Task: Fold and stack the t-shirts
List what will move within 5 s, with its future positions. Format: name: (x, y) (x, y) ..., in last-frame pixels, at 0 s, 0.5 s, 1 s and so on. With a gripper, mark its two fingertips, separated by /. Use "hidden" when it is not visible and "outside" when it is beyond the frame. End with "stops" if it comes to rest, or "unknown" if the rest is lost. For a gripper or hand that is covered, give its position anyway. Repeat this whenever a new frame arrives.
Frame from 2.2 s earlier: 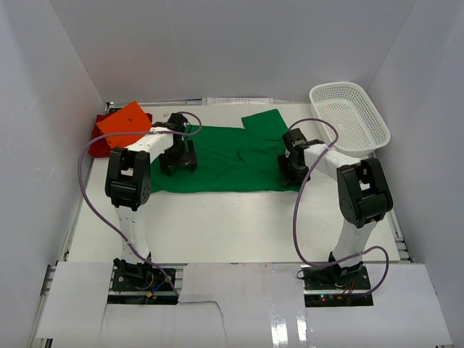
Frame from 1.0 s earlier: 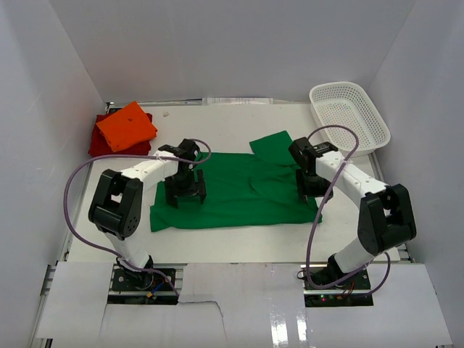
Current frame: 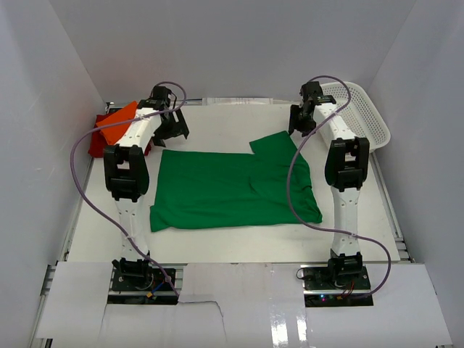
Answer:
robot's left gripper: (166, 145)/(185, 138) (161, 144)/(180, 136) (158, 147)/(177, 139) (162, 155)/(177, 148) (159, 154)/(173, 148) (162, 152)/(165, 151) (165, 151)/(165, 151) (166, 153)/(166, 153) (165, 159)/(165, 159) (164, 165)/(164, 165) (160, 166)/(160, 166)
robot's right gripper: (289, 134)/(301, 136) (279, 132)/(288, 133) (282, 131)/(283, 131) (282, 131)/(282, 131) (282, 131)/(282, 131) (282, 131)/(282, 131) (280, 131)/(280, 131) (282, 124)/(282, 124) (286, 141)/(286, 141) (289, 145)/(289, 145) (297, 160)/(297, 160)

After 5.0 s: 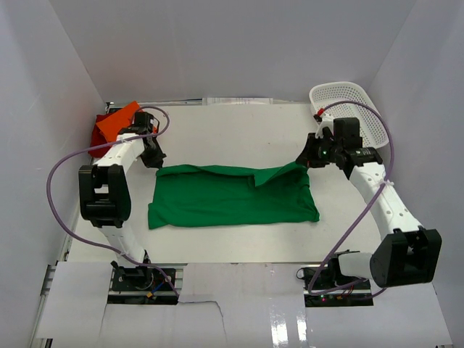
green t-shirt: (233, 196) (233, 200) (233, 201) (233, 202) (233, 202) (233, 202) (233, 201) (230, 195) (222, 185) (235, 176) (246, 175)
robot's left gripper: (160, 166)/(160, 166) (156, 175)/(156, 175) (155, 186)/(155, 186) (157, 195)/(157, 195) (139, 195)/(158, 188) (156, 185)/(172, 179) (168, 191)/(183, 187) (168, 192)/(181, 186) (169, 208)/(183, 199) (189, 220)/(203, 211) (218, 230)/(234, 226)
robot's right gripper: (297, 161)/(297, 161) (302, 177)/(302, 177) (304, 199)/(304, 199) (304, 209)/(305, 210) (308, 209)/(316, 211) (297, 208)/(297, 208) (296, 213)/(296, 213) (290, 189)/(290, 189) (279, 157)/(279, 157) (279, 136)/(279, 136) (279, 129)/(279, 129)

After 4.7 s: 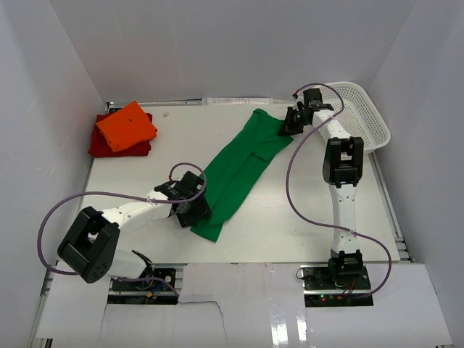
green t-shirt: (239, 173) (249, 176) (256, 188) (253, 191) (253, 191) (253, 191) (253, 190) (252, 188) (251, 186) stops
robot's left gripper: (196, 225)/(211, 217) (226, 235)/(243, 231) (251, 252)/(267, 250) (250, 246)/(269, 248) (231, 173)/(250, 169) (225, 138)/(240, 134) (227, 129)/(238, 126) (231, 127)/(240, 123) (235, 122)/(238, 121) (227, 112)/(231, 110) (224, 111)/(228, 109)
robot's right gripper: (280, 134)/(280, 134) (279, 127)/(279, 127) (271, 126)/(271, 126) (264, 119)/(264, 119) (266, 99)/(268, 101) (253, 149)/(257, 150) (251, 214)/(251, 214) (242, 237)/(242, 237) (240, 260)/(240, 260) (236, 269)/(238, 269) (216, 247)/(229, 242)

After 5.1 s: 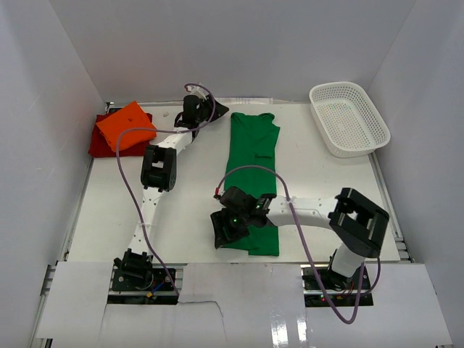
green t-shirt: (251, 184) (251, 184) (250, 186) (247, 192) (246, 198) (246, 198) (246, 198) (246, 198) (246, 198) (245, 198) (243, 198)
robot's left gripper: (224, 111)/(228, 109) (224, 111)/(228, 109) (225, 108)/(228, 106) (228, 114)/(228, 114) (224, 113)/(224, 113) (205, 110)/(209, 106) (213, 137)/(219, 130) (222, 138)/(226, 134) (228, 130)/(230, 129) (224, 120)/(226, 118) (208, 110)/(211, 107)
robot's right gripper: (216, 246)/(229, 241) (228, 239)/(231, 237) (227, 241)/(227, 241) (224, 249)/(224, 249) (228, 259)/(228, 259) (226, 260)/(226, 260) stops

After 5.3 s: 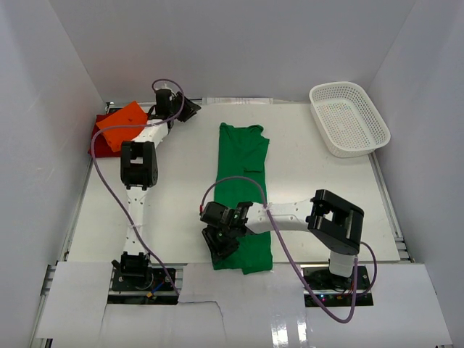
green t-shirt: (241, 199) (241, 199) (241, 199) (241, 199) (241, 199) (241, 199) (241, 199) (241, 199) (241, 190) (242, 179) (241, 173)
robot's left gripper: (196, 112)/(201, 107) (190, 121)/(197, 115) (198, 199)/(208, 195) (201, 238)/(211, 234) (204, 257)/(214, 252) (212, 263)/(221, 260) (215, 267)/(219, 265) (220, 267)/(220, 267) (216, 241)/(216, 241) (218, 212)/(218, 212) (219, 176)/(219, 176)
robot's right gripper: (215, 261)/(222, 257) (220, 221)/(233, 215) (253, 241)/(269, 241) (260, 257)/(274, 260) (263, 262)/(268, 264) (264, 263)/(267, 264) (265, 263)/(266, 263) (266, 264)/(266, 264) (261, 243)/(261, 243) (262, 217)/(262, 217) (258, 190)/(258, 190)

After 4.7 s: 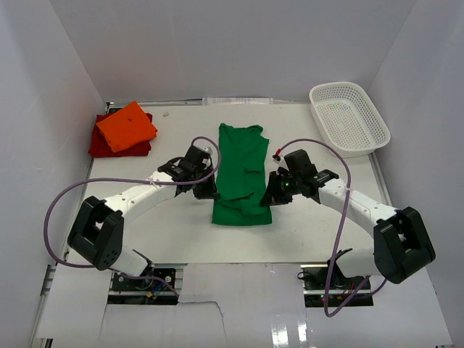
green t-shirt: (242, 175) (240, 171) (238, 166) (237, 165) (237, 165) (237, 165) (237, 165) (237, 162) (237, 160) (236, 160) (234, 165)
robot's left gripper: (219, 196)/(219, 196) (219, 170)/(219, 170) (222, 157)/(222, 157) (210, 163)/(229, 157) (212, 141)/(227, 135) (232, 184)/(232, 184) (241, 190)/(241, 190) (240, 194)/(240, 194) (244, 192)/(244, 192) (245, 192)/(245, 192) (244, 196)/(244, 196)
robot's right gripper: (261, 204)/(261, 204) (257, 185)/(257, 185) (256, 173)/(256, 173) (257, 161)/(270, 163) (259, 155)/(262, 155) (247, 181)/(247, 181) (241, 187)/(241, 187) (241, 184)/(241, 184) (240, 174)/(240, 174) (237, 152)/(237, 152) (237, 123)/(244, 123)

